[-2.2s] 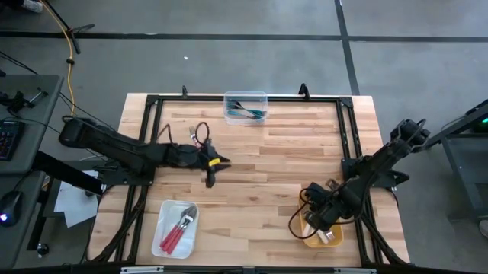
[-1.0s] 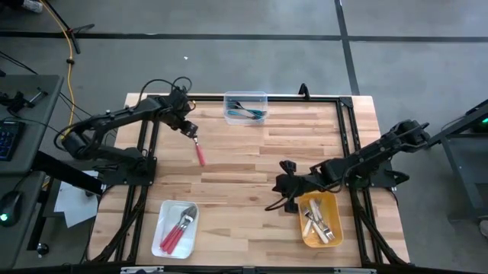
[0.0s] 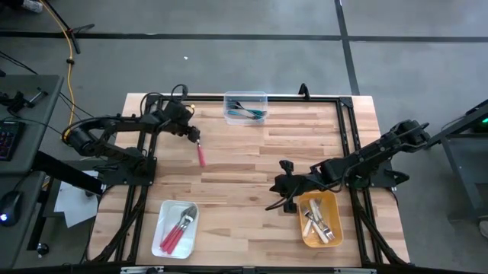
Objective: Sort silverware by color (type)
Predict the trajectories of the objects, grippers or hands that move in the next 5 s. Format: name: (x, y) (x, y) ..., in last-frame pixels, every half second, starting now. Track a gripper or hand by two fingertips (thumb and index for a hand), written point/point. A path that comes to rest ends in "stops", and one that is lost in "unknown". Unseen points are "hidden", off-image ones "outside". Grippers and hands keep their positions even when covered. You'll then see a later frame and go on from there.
pink-handled fork: (200, 148) (202, 148) (188, 136) (188, 140) (188, 140) (188, 140) (188, 142) (188, 151) (188, 161) hidden hidden
robot's left gripper: (194, 129)/(199, 133) (198, 129)/(201, 132) (203, 132)/(203, 132) (200, 131)/(200, 131) (196, 136)/(198, 140) (192, 136)/(193, 141) (192, 140)/(192, 141) (193, 138)/(193, 138) (194, 154)/(194, 154) (182, 195)/(182, 195) (181, 219)/(181, 219)

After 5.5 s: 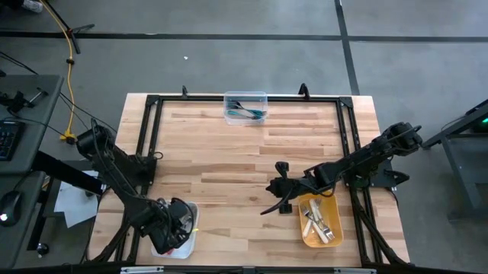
robot's left gripper: (180, 224)/(180, 224) (179, 224)/(179, 225) (181, 224)/(182, 228) (214, 207)/(214, 207) (237, 182)/(237, 182) (232, 170)/(232, 170) (220, 161)/(220, 161) (210, 154)/(210, 154) (205, 146)/(205, 146) (201, 149)/(201, 149) (196, 146)/(196, 146)
robot's right gripper: (266, 189)/(266, 189) (266, 189)/(266, 189) (267, 189)/(267, 189) (265, 179)/(265, 179) (277, 165)/(277, 165) (291, 158)/(291, 158) (299, 155)/(299, 155) (304, 154)/(304, 154) (307, 149)/(307, 149) (310, 142)/(310, 142) (309, 142)/(309, 142)

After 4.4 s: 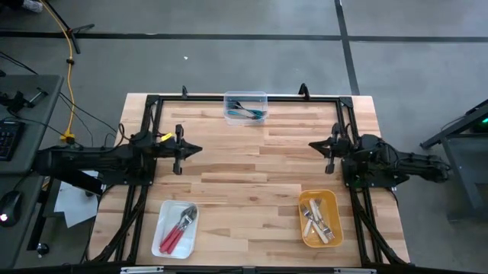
human hand: outside outside outside outside outside outside outside outside (0, 220)/(5, 206) (0, 208)/(10, 194) (0, 203)/(11, 192)
robot's left gripper: (203, 149)/(203, 149) (197, 147)/(197, 147) (193, 144)/(193, 144) (191, 139)/(191, 139) (194, 141)/(194, 141) stops
robot's right gripper: (308, 144)/(308, 144) (311, 141)/(311, 141) (309, 140)/(309, 140) (310, 135)/(310, 135) stops

